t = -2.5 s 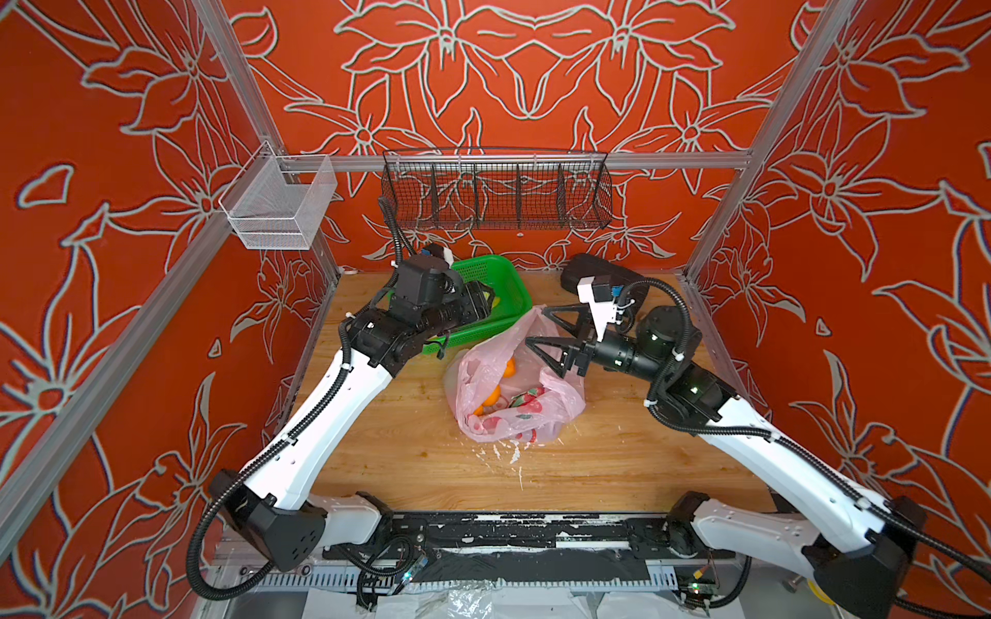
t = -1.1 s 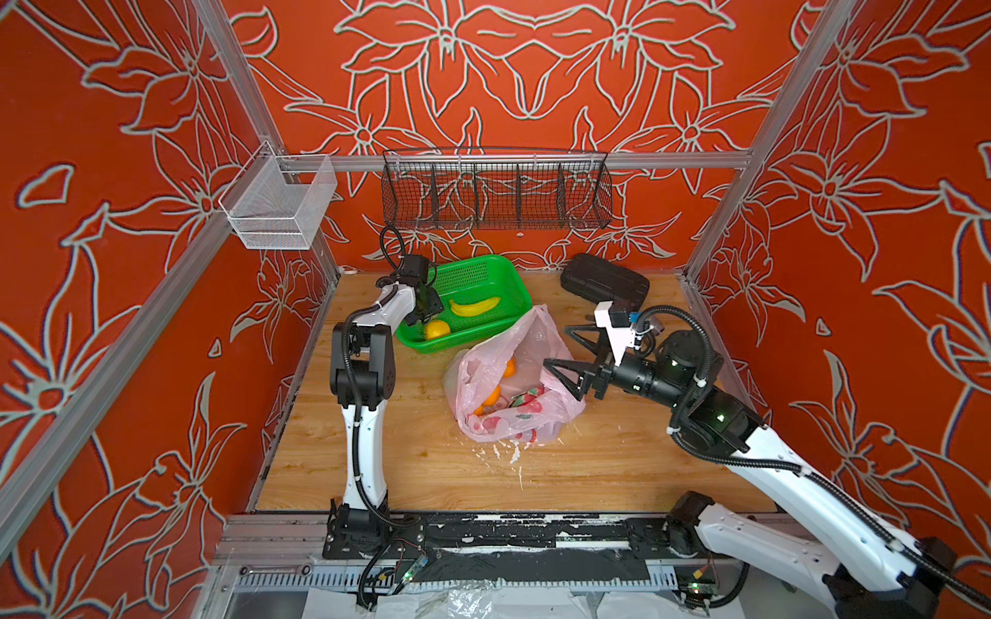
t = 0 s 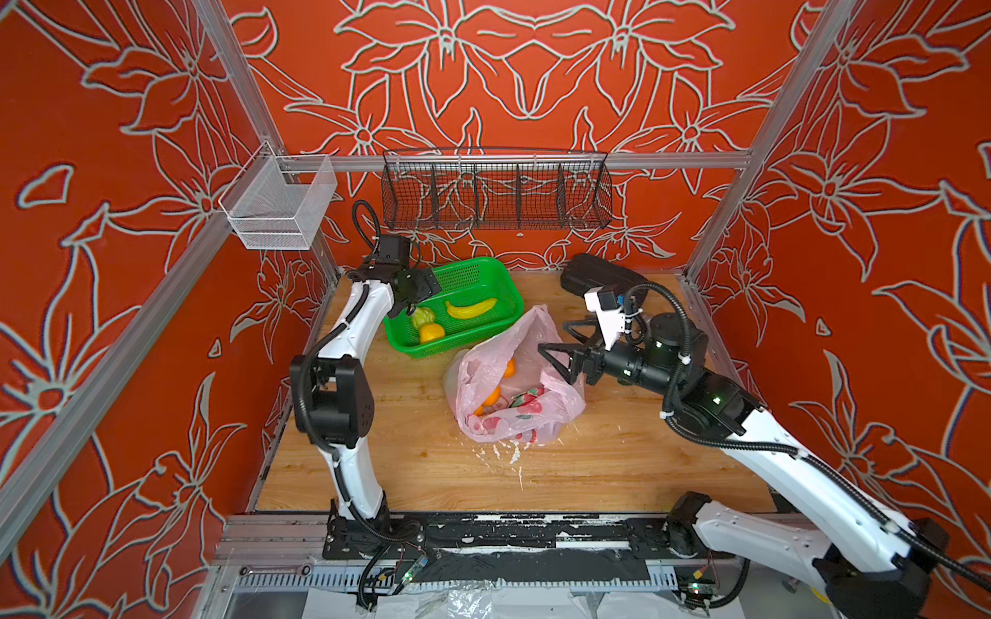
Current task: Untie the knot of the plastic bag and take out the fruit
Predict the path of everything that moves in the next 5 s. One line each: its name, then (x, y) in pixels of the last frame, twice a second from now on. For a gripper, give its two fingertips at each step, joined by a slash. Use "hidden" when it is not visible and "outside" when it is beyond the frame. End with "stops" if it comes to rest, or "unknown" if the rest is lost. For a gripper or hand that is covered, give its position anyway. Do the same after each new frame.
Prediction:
orange: (506, 367) (506, 367) hidden hidden hidden (503, 361) (504, 360) (505, 360) (506, 359) (514, 347) (522, 340)
left gripper: (417, 309)/(440, 288) (442, 327)/(450, 305) (479, 372)/(485, 348) (500, 397)/(506, 379) (487, 389)/(493, 378) (469, 381)/(475, 375) (469, 383)/(475, 377) (469, 384)/(475, 378) (469, 385)/(475, 379) (480, 388)/(489, 366) (508, 375)/(508, 343)
right gripper: (537, 347)/(562, 323) (506, 353)/(526, 341) (500, 371)/(511, 358) (510, 379)/(516, 363) (506, 378)/(514, 361) (498, 377)/(511, 360) (498, 372)/(512, 356) (499, 367)/(514, 353) (500, 362)/(517, 349) (508, 346)/(526, 336) (518, 336)/(536, 327)

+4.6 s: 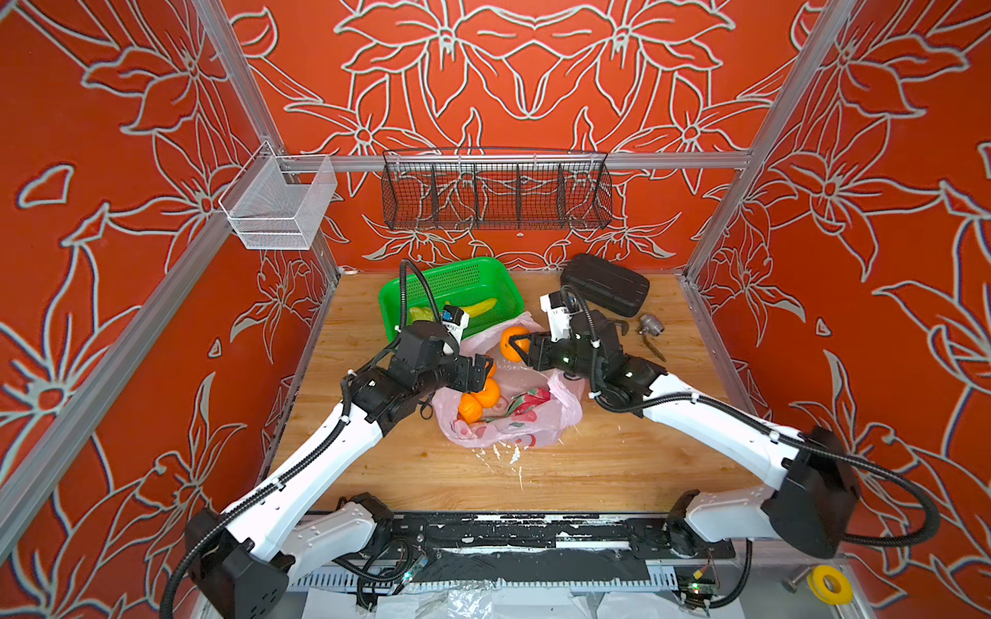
orange: (516, 344) (524, 339) (526, 332) (502, 314) (478, 295) (457, 282) (451, 292) (444, 302) stops
left gripper: (483, 388)/(492, 362) (514, 371)/(512, 338) (534, 354)/(524, 316) (508, 335)/(504, 303) (482, 315)/(485, 290) (459, 301)/(468, 281) (448, 305)/(461, 288) (437, 309)/(454, 294) stops
right gripper: (509, 342)/(528, 333) (521, 335)/(538, 325) (531, 330)/(548, 320) (539, 331)/(556, 324) (547, 332)/(564, 328) (553, 334)/(570, 332) (556, 338)/(573, 337) (559, 342)/(576, 342) (560, 340)/(577, 340) (562, 338)/(579, 338) (543, 334)/(561, 332)

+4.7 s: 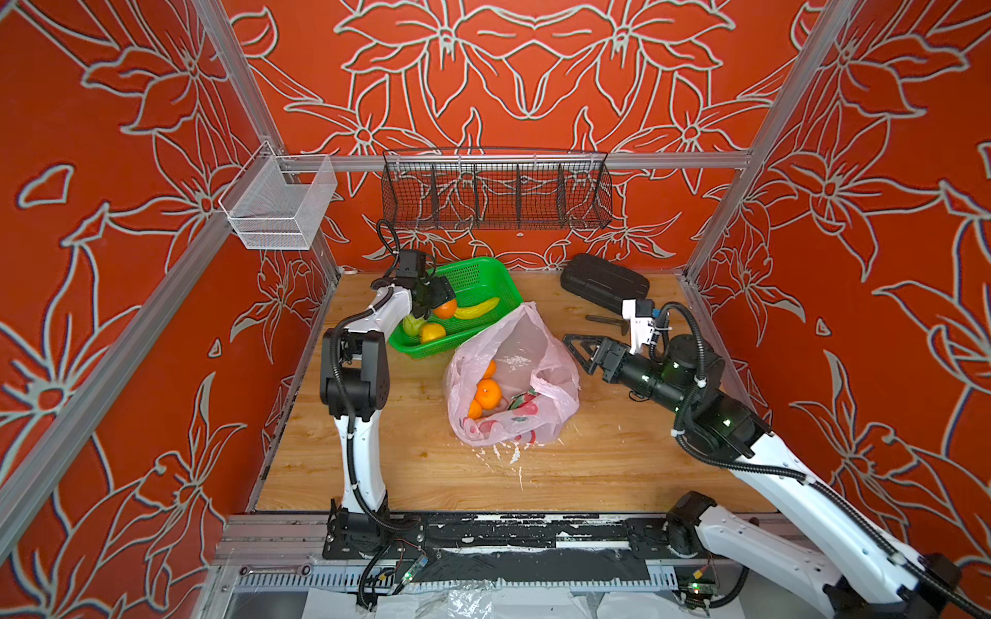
pink plastic bag: (513, 379) (513, 379) (513, 379) (514, 385) (518, 393) (520, 395) (511, 397) stops
orange: (488, 393) (488, 393) (488, 393) (488, 393) (490, 397) (494, 399) hidden hidden hidden hidden (509, 361)
left gripper: (434, 313)/(454, 294) (434, 306)/(449, 283) (461, 381)/(466, 354) (471, 407)/(472, 385) (472, 414)/(472, 396) (469, 421)/(471, 407) (461, 439)/(464, 427) (464, 445)/(467, 435) (465, 446)/(468, 436) (466, 446)/(469, 435) (474, 431)/(482, 408)
right gripper: (562, 337)/(579, 337) (531, 331)/(550, 328) (489, 347)/(509, 337) (492, 401)/(506, 385) (492, 415)/(504, 397) (493, 412)/(504, 394) (486, 408)/(501, 393) (483, 407)/(499, 393) (483, 406)/(499, 392) (486, 395)/(503, 383) (497, 371)/(516, 362)

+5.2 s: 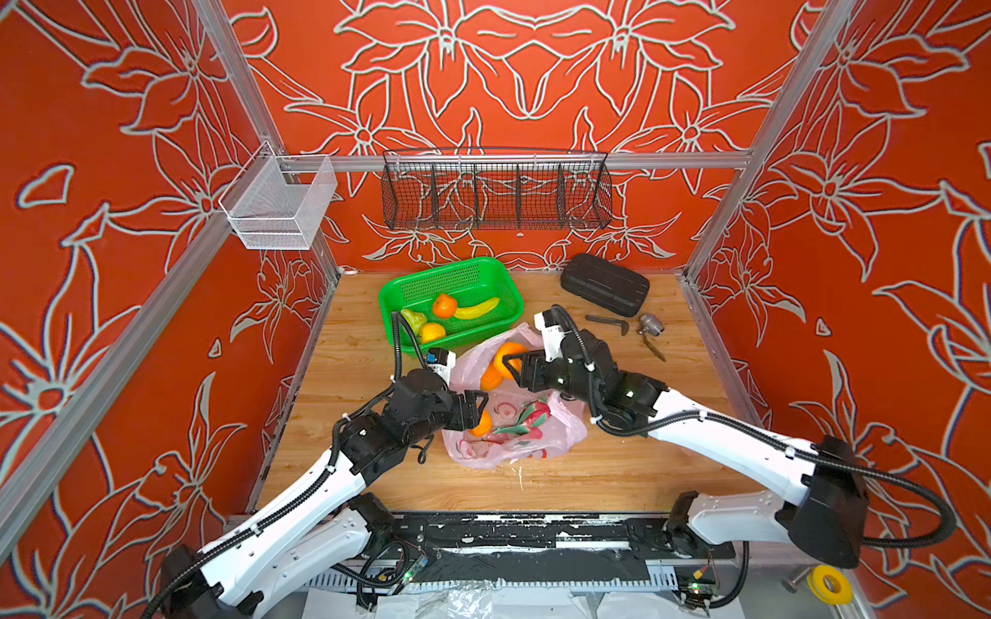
orange: (509, 361) (533, 333) (530, 339) (525, 336) (519, 351) (481, 320) hidden (474, 300) (481, 298) (486, 287) (485, 285)
left gripper: (477, 424)/(488, 396) (528, 368)/(506, 334) (537, 361)/(522, 325) (533, 356)/(522, 322) (534, 367)/(514, 335) (495, 341)/(489, 313) (455, 318)/(466, 295) (461, 313)/(478, 291) (474, 311)/(487, 287) (479, 302)/(489, 275) (472, 285)/(484, 257)
right gripper: (502, 361)/(522, 353) (528, 330)/(547, 325) (526, 340)/(543, 330) (526, 340)/(545, 328) (541, 315)/(561, 317) (548, 311)/(567, 319) (578, 295)/(595, 286) (579, 283)/(592, 264) (577, 291)/(589, 272) (581, 297)/(594, 276) (581, 300)/(593, 279)

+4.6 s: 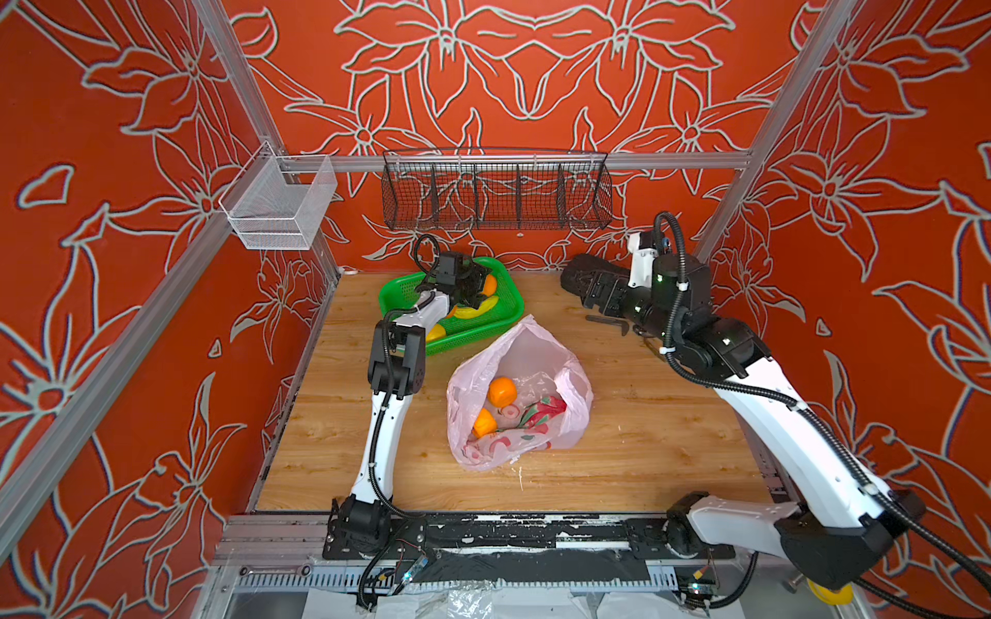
pink plastic bag: (519, 395) (519, 395) (519, 395) (519, 395) (520, 405) stops
orange: (483, 421) (483, 421) (483, 421) (483, 421) (483, 421) (483, 421) (482, 421) hidden hidden (487, 402) (506, 357)
left gripper: (480, 300)/(489, 272) (470, 282)/(483, 253) (460, 263)/(477, 234) (480, 347)/(488, 322) (476, 402)/(484, 375) (464, 413)/(469, 390) (454, 422)/(459, 409) (448, 426)/(453, 416) (448, 424)/(453, 413) (452, 410)/(456, 394) (461, 384)/(470, 356)
right gripper: (582, 299)/(595, 277) (581, 300)/(592, 280) (579, 302)/(590, 283) (508, 292)/(526, 283) (501, 380)/(519, 364) (487, 416)/(501, 398) (474, 428)/(490, 410) (469, 425)/(485, 409) (472, 418)/(490, 402) (478, 403)/(497, 389) (499, 354)/(520, 345)

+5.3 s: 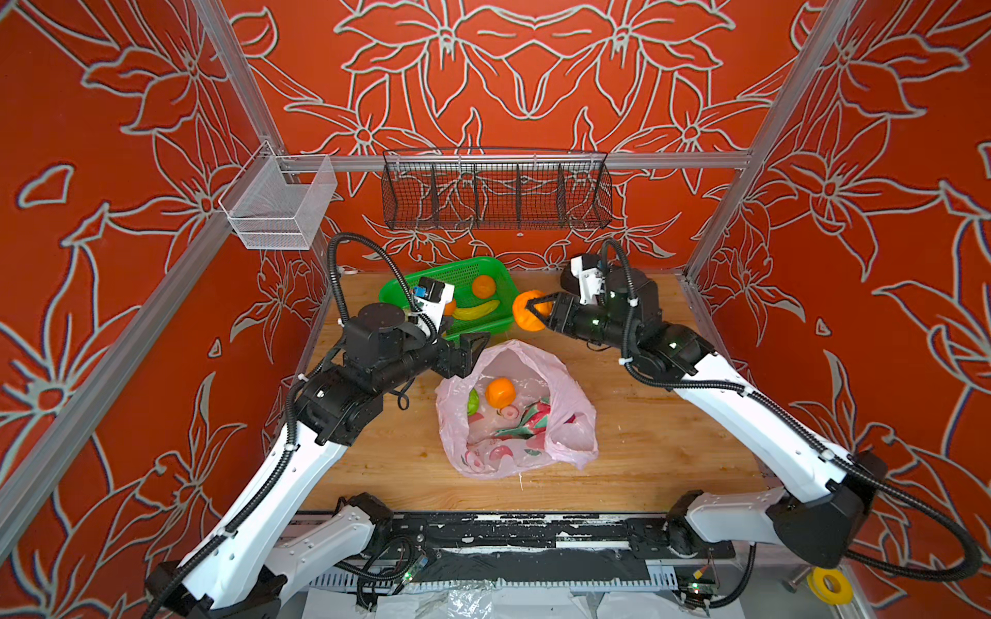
orange: (531, 311) (551, 271) (551, 256) (558, 248) (540, 249) (475, 254) hidden (412, 296) hidden (413, 305) (415, 306)
left gripper: (469, 368)/(488, 336) (551, 288)/(526, 266) (565, 276)/(546, 242) (567, 268)/(552, 233) (548, 268)/(538, 236) (473, 282)/(481, 258) (421, 312)/(439, 290) (407, 306)/(427, 288) (401, 303)/(420, 288) (403, 316)/(426, 297) (403, 317)/(427, 297)
right gripper: (526, 305)/(547, 299) (551, 263)/(568, 258) (553, 250)/(571, 244) (562, 239)/(578, 233) (562, 234)/(580, 232) (567, 232)/(588, 230) (562, 239)/(584, 236) (564, 252)/(585, 246) stops

